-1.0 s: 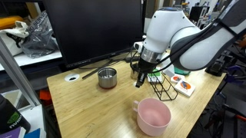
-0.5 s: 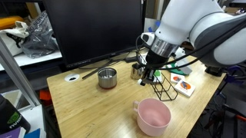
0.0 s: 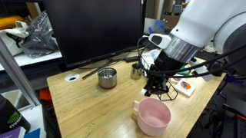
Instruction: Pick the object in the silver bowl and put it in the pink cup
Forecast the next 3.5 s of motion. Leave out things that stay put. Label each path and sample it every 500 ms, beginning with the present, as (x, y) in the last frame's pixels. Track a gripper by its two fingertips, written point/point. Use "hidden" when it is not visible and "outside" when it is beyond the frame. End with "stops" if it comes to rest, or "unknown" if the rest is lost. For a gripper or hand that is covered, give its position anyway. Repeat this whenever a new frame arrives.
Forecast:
small white block: (145, 92) (150, 95) (150, 100) (149, 109) hidden hidden hidden hidden
gripper: (145, 90)/(146, 95) (151, 92)/(153, 97) (152, 97)/(154, 101) (149, 103)/(151, 107) (150, 99)/(156, 109) (148, 93)/(156, 108) stops

